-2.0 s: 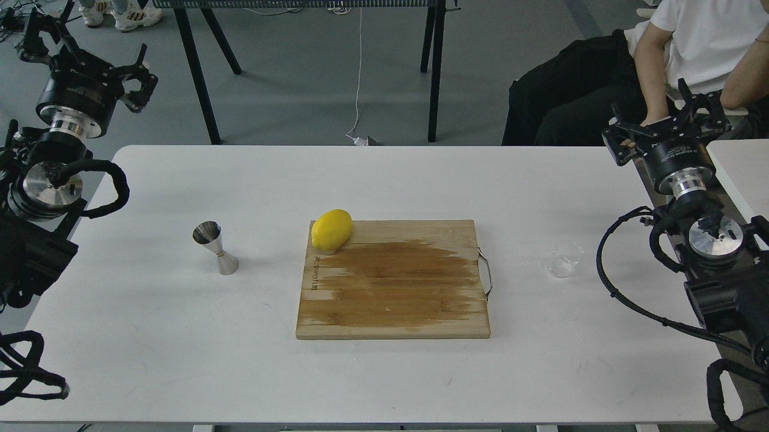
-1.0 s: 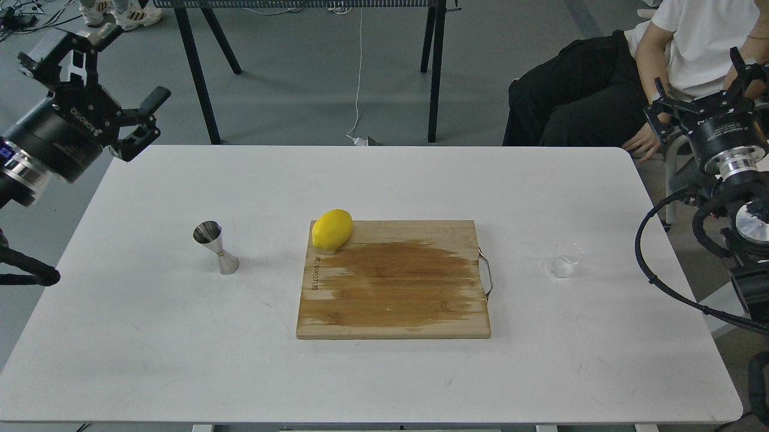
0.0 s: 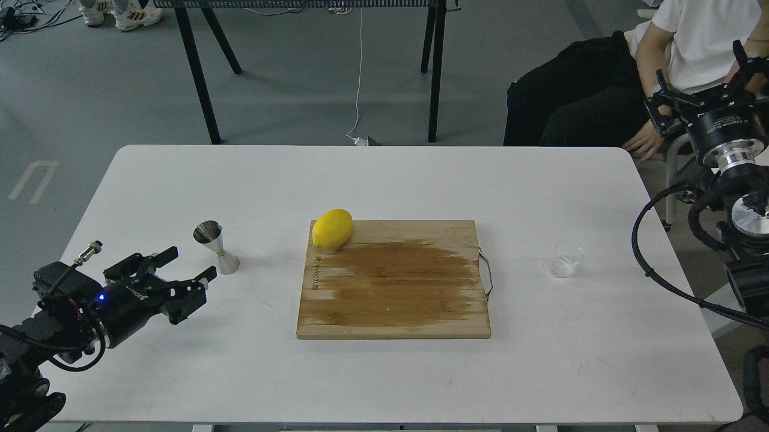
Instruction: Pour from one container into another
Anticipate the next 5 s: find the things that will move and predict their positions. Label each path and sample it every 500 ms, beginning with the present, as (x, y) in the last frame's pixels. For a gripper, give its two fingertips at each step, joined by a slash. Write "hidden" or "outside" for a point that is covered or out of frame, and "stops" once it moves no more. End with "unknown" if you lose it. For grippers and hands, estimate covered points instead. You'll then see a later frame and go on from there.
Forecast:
steel jigger: (215, 247) (215, 247) (215, 247) (215, 247) (215, 231) (284, 231) (359, 232) (396, 238) (399, 245) (399, 253) (399, 253)
robot's left gripper: (215, 273)/(180, 254) (228, 280)/(192, 265) (229, 261)/(196, 248) (236, 249)/(219, 244) (229, 238)/(222, 236) (280, 177)/(276, 175) (387, 222)/(384, 219) (403, 244)/(398, 240) (412, 255)/(399, 245) (424, 264)/(398, 242) (387, 271)/(362, 245)
robot's right gripper: (735, 45)/(664, 70) (749, 29)/(675, 54) (740, 34)/(667, 59) (744, 31)/(671, 57) (744, 32)/(671, 57) (755, 31)/(680, 56) outside/(701, 67) outside/(709, 67) outside/(709, 70) stops

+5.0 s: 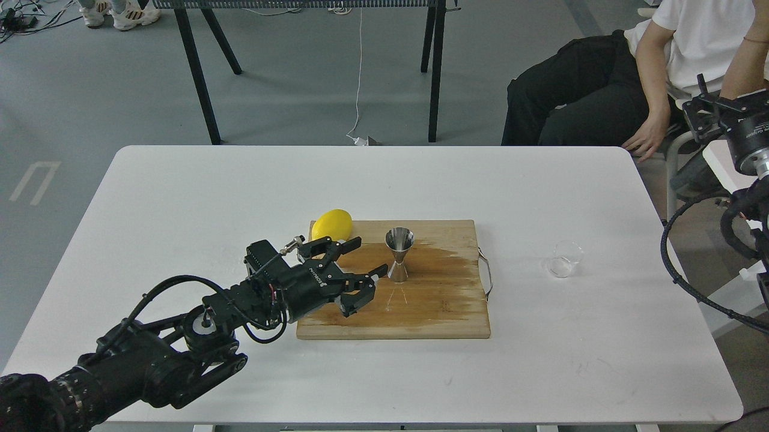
small clear glass cup: (565, 260) (565, 260) (565, 260) (565, 260) (565, 260) (565, 260) (565, 260) (565, 260) (549, 256) (526, 226) (474, 206)
robot's left gripper: (387, 272)/(362, 246) (312, 227)/(281, 203) (234, 88)/(236, 125) (145, 62)/(192, 101) (146, 63)/(193, 101) (126, 68)/(178, 103) (124, 67)/(176, 102) (122, 66)/(175, 101) stops
robot's right gripper: outside/(706, 75) outside/(721, 116) (762, 141)/(689, 164) (713, 217)/(650, 229) (626, 265)/(576, 270) (600, 252)/(553, 260) (591, 255)/(549, 261) (573, 254)/(549, 257) (558, 249)/(538, 252) (529, 212)/(512, 217) (479, 190)/(462, 201)

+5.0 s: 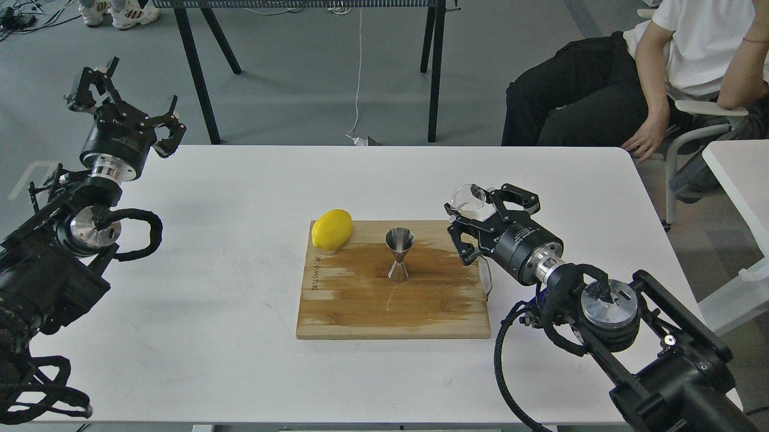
small clear glass cup: (470, 204) (448, 206) (427, 208) (413, 212) (412, 214) (407, 212) (407, 211) (407, 209) (407, 209) (410, 206) (432, 200)
robot's left gripper: (118, 62)/(171, 97) (115, 62)/(169, 97) (113, 61)/(167, 96) (113, 62)/(167, 97) (109, 60)/(164, 96) (106, 59)/(161, 94) (100, 58)/(156, 93) (91, 56)/(148, 91) (90, 55)/(147, 90) (86, 54)/(143, 89) (81, 53)/(139, 88)
robot's right gripper: (473, 190)/(456, 201) (424, 186)/(411, 203) (419, 187)/(411, 205) (410, 192)/(407, 210) (408, 194)/(408, 210) (401, 195)/(402, 210) (400, 196)/(402, 211) (395, 198)/(400, 212) (394, 201)/(401, 212) (395, 199)/(403, 209) (421, 185)/(423, 200)

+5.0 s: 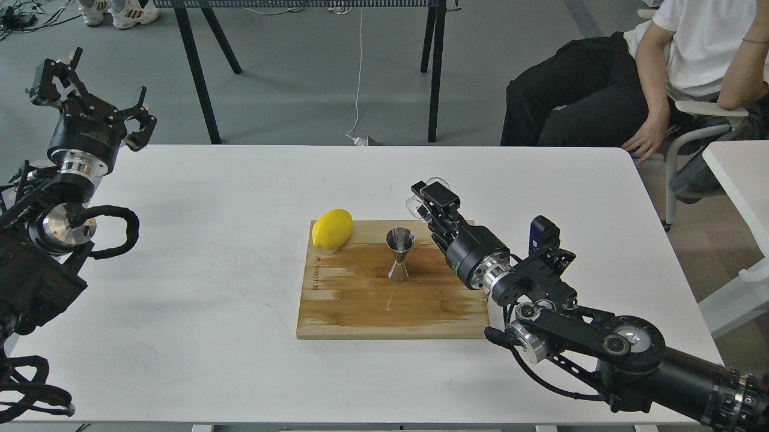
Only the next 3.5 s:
small clear glass cup: (429, 199) (500, 222) (561, 254) (583, 266) stops
robot's left gripper: (81, 53)/(139, 88) (81, 51)/(139, 87) (84, 52)/(142, 88) (92, 55)/(149, 90) (92, 54)/(149, 90) (91, 54)/(148, 89) (94, 58)/(150, 93) (112, 63)/(166, 98)
robot's right gripper: (419, 186)/(421, 201) (499, 203)/(484, 219) (569, 244)/(550, 250) (594, 250)/(571, 255) (601, 250)/(570, 257) (614, 226)/(566, 238) (667, 114)/(606, 130) (674, 48)/(609, 69)

